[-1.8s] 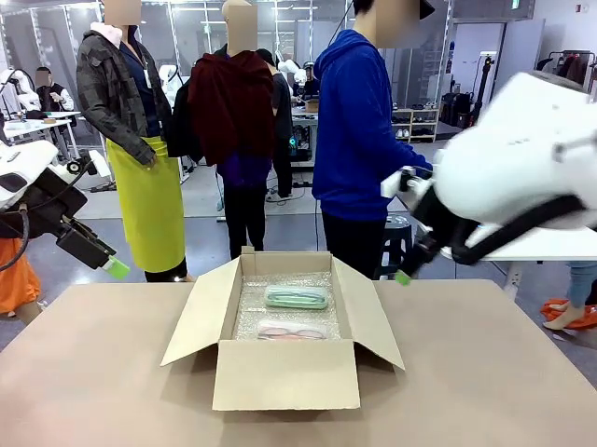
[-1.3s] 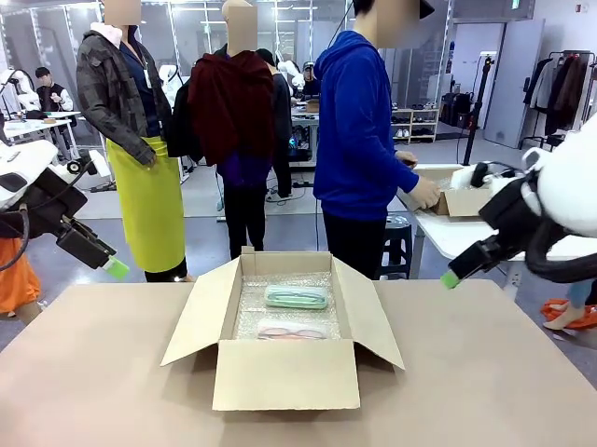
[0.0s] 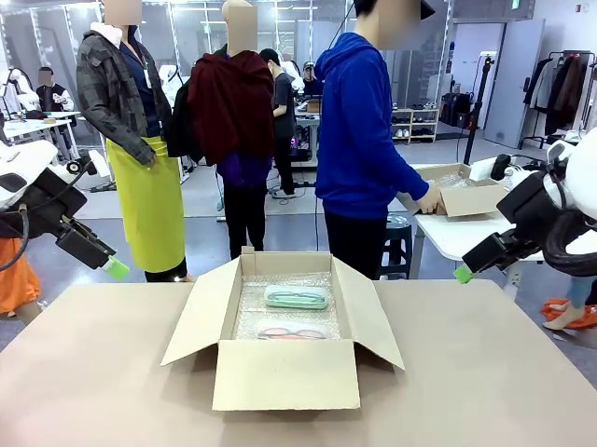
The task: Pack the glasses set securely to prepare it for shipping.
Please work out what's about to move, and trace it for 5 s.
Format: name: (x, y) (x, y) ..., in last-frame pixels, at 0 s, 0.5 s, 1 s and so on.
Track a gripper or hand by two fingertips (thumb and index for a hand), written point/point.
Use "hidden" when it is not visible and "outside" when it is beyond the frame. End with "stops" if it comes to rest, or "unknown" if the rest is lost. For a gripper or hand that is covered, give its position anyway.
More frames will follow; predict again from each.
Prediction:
robot's left gripper: (125, 276)/(114, 256) (125, 276)/(114, 256) (146, 262)/(128, 257) (114, 266)/(101, 282) (111, 281)/(105, 307) (146, 302)/(138, 327) (160, 300)/(151, 326) (160, 300)/(152, 326) (180, 300)/(173, 323) (192, 306)/(184, 330) (196, 310)/(191, 327)

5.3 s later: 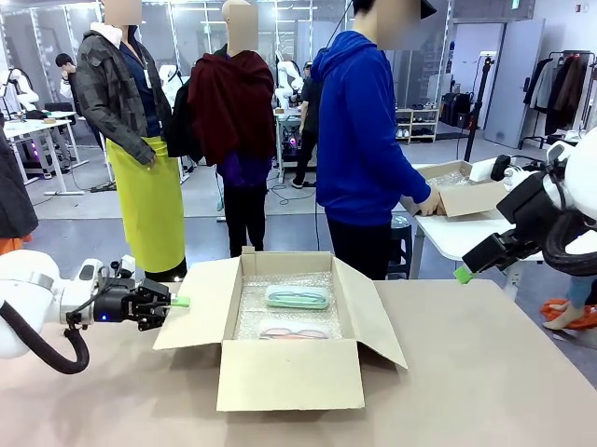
cardboard box with glasses cases: (286, 325) (286, 324) (286, 324) (268, 321) (234, 317) (185, 313) (146, 309) (124, 310) (115, 311) stops
green glasses case: (298, 297) (298, 297) (298, 297) (283, 295) (256, 292) (217, 290) (183, 286) (163, 286) (153, 286) stops
clear case with pink glasses: (294, 332) (294, 332) (294, 332) (277, 329) (246, 325) (202, 322) (164, 318) (142, 318) (131, 318) stops
cardboard box with only bubble wrap: (454, 188) (456, 185) (456, 186) (457, 186) (457, 186) (452, 189) (438, 192) (419, 167) (399, 169) (370, 194) (326, 224)
hand on the left: (440, 194)/(437, 207) (439, 200)/(440, 213) (437, 205)/(440, 219) (434, 208)/(437, 222) (430, 208)/(434, 221) (420, 203)/(423, 217) (400, 186)/(396, 199) (379, 159)/(376, 175) (347, 165)/(344, 180) (303, 179)/(298, 198) (282, 182)/(269, 196)
hand on the right: outside outside outside outside (415, 182)/(418, 185) (416, 181)/(420, 184) (410, 180)/(417, 181) outside (416, 156)/(426, 156) (389, 169)/(396, 170) (348, 188)/(357, 188)
robot's left gripper: (192, 309)/(192, 310) (192, 298)/(192, 298) (192, 298)/(192, 299) (190, 297)/(190, 298) (146, 286)/(146, 286) (97, 287)/(97, 288) (53, 282)/(53, 282) (19, 285)/(19, 286) (22, 286)/(22, 286) (15, 273)/(21, 299) (9, 275)/(11, 300)

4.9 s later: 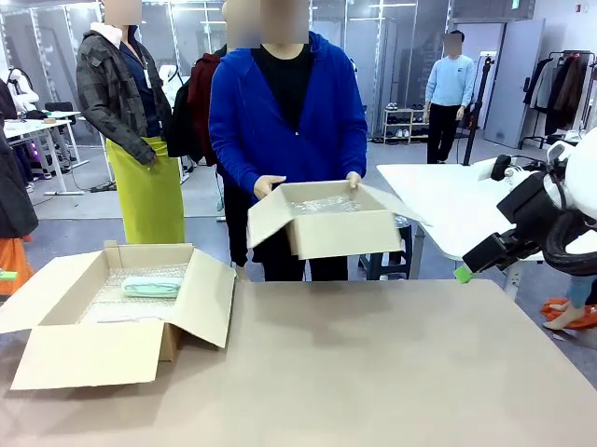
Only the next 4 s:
cardboard box with only bubble wrap: (332, 218) (301, 250) (296, 297) (292, 326) stops
hand on the left: (285, 178)/(271, 195) (269, 199)/(258, 204) (258, 237)/(246, 240) (252, 259)/(239, 261) (251, 256)/(240, 261) (253, 256)/(243, 262) (271, 254)/(264, 264) (369, 243)/(362, 251) (391, 230)/(383, 238)
hand on the right: (353, 185)/(360, 184) (327, 197)/(343, 203) (323, 231)/(344, 236) (321, 251)/(345, 257) (330, 252)/(350, 261) (360, 251)/(374, 256) (389, 237)/(395, 242) (376, 208)/(379, 211) outside
robot's left gripper: (14, 277)/(16, 299) (2, 262)/(2, 282) outside (33, 271)/(36, 264) (76, 290)/(77, 274) (80, 293)/(81, 277) stops

